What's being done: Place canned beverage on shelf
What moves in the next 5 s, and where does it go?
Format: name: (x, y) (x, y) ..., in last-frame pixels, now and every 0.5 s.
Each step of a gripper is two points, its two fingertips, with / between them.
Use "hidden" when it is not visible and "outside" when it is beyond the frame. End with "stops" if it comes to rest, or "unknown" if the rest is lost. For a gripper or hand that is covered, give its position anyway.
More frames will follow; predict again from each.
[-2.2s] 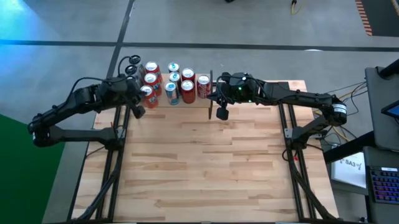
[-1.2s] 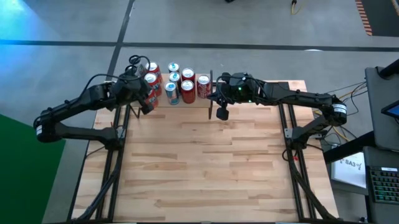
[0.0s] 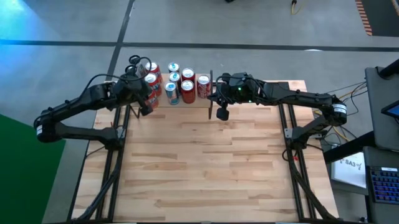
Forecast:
robot's left gripper: (152, 91)/(152, 91) (149, 90)/(149, 90) (146, 103)/(146, 103) (143, 98)/(143, 98) (146, 100)/(146, 100) (150, 91)/(150, 91) (150, 92)/(150, 92) (150, 90)/(150, 90) (149, 87)/(149, 87) (150, 88)/(150, 88) (152, 91)/(152, 91)

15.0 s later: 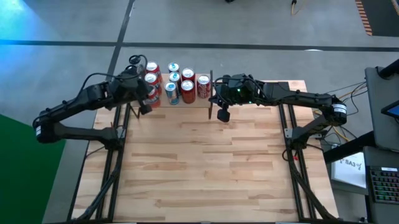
robot's left gripper: (153, 88)/(153, 88) (152, 92)/(152, 92) (153, 99)/(153, 99) (152, 104)/(152, 104) (150, 99)/(150, 99) (149, 99)/(149, 99) (148, 99)/(148, 99) (150, 90)/(150, 90) (152, 88)/(152, 88) (153, 89)/(153, 89) (155, 92)/(155, 92)

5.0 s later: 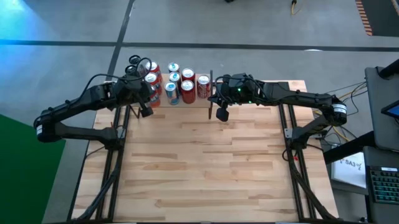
robot's left gripper: (155, 92)/(155, 92) (153, 88)/(153, 88) (152, 90)/(152, 90) (154, 92)/(154, 92) (153, 92)/(153, 92) (153, 96)/(153, 96) (152, 107)/(152, 107) (149, 103)/(149, 103) (148, 99)/(148, 99) (147, 99)/(147, 99) (151, 103)/(151, 103)

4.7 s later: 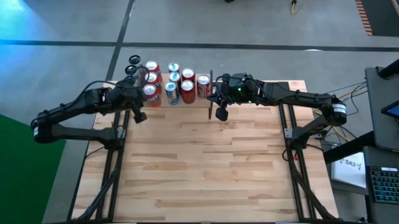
robot's left gripper: (147, 99)/(147, 99) (158, 106)/(158, 106) (164, 94)/(164, 94) (165, 91)/(165, 91) (166, 92)/(166, 92) (164, 91)/(164, 91) stops
robot's right gripper: (206, 99)/(206, 99) (206, 99)/(206, 99) (204, 102)/(204, 102) (204, 102)/(204, 102) (204, 102)/(204, 102) (201, 95)/(201, 95) (194, 74)/(194, 74) (186, 68)/(186, 68) stops

